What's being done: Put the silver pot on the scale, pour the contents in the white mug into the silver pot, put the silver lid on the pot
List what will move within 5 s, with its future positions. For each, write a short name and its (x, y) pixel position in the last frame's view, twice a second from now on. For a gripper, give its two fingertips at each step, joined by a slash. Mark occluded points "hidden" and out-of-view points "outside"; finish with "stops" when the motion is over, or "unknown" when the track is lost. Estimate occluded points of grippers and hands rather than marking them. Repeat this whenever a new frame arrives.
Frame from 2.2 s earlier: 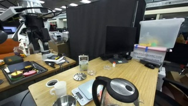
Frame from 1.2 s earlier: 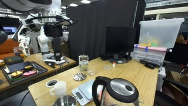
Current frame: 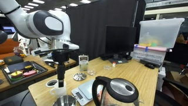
silver pot: (65, 104) (65, 104) (65, 104) (65, 104) (65, 104) (65, 104) (66, 105) (69, 100) (77, 84) (84, 72) (86, 72)
gripper: (62, 86)/(62, 79) (63, 87)/(63, 80) (64, 90)/(66, 81) (61, 101)/(66, 90) (63, 103)/(66, 92) (66, 102)/(68, 95) (67, 100)/(67, 100) (68, 96)/(68, 95) (76, 73)/(76, 72) (80, 65)/(80, 65) (80, 65)/(80, 65)

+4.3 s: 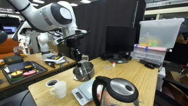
silver pot: (84, 72) (85, 72) (87, 72) (88, 73) (89, 77) (90, 81) (91, 84) stops
gripper: (80, 66)/(80, 66) (80, 65)/(80, 65) (80, 66)/(80, 66) (84, 70)/(84, 70) (86, 78)/(85, 78) (87, 78)/(85, 78) (89, 72)/(83, 72) (85, 62)/(78, 61) (77, 61)/(71, 58) stops

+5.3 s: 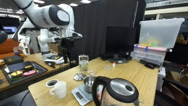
gripper: (72, 66)/(67, 63) (64, 69)/(58, 66) (64, 70)/(57, 66) (45, 89)/(39, 81) (45, 85)/(38, 78) (45, 85)/(39, 77) (50, 85)/(47, 79) (50, 85)/(48, 79) (54, 81)/(50, 75) (53, 83)/(49, 77) (56, 84)/(52, 78)

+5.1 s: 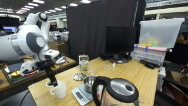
white mug: (60, 90) (60, 90) (60, 90) (60, 90) (60, 90) (60, 90) (60, 90) (61, 89) (61, 89) (62, 86) (65, 83)
gripper: (56, 84)/(53, 79) (53, 96)/(50, 88) (51, 102)/(49, 92) (49, 99)/(46, 90) (48, 97)/(45, 89) (52, 96)/(48, 88) (55, 94)/(53, 90) (54, 94)/(54, 93) (54, 93)/(54, 92) (55, 91)/(55, 90) (60, 88)/(59, 87)

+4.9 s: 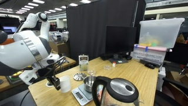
white mug: (64, 84) (72, 78) (78, 73) (80, 71) (82, 71) (88, 69) (98, 67) (100, 68) (100, 70) (100, 72) (100, 74)
gripper: (58, 88)/(58, 88) (67, 86)/(67, 86) (73, 74)/(72, 74) (76, 73)/(75, 73) (76, 73)/(75, 73) (85, 71)/(84, 71) (97, 69)/(96, 70) (100, 71)/(99, 71) (100, 71)/(99, 72) (100, 72)/(99, 73) (99, 75)/(98, 76)

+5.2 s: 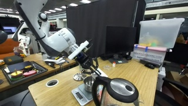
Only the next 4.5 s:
gripper: (100, 74)/(99, 75) (98, 74)/(97, 75) (98, 73)/(97, 74) (97, 71)/(96, 72) (98, 70)/(97, 71) (96, 71)/(96, 72) (96, 68)/(96, 69) (96, 69)/(96, 70) (98, 69)/(98, 70) (98, 72)/(98, 73)

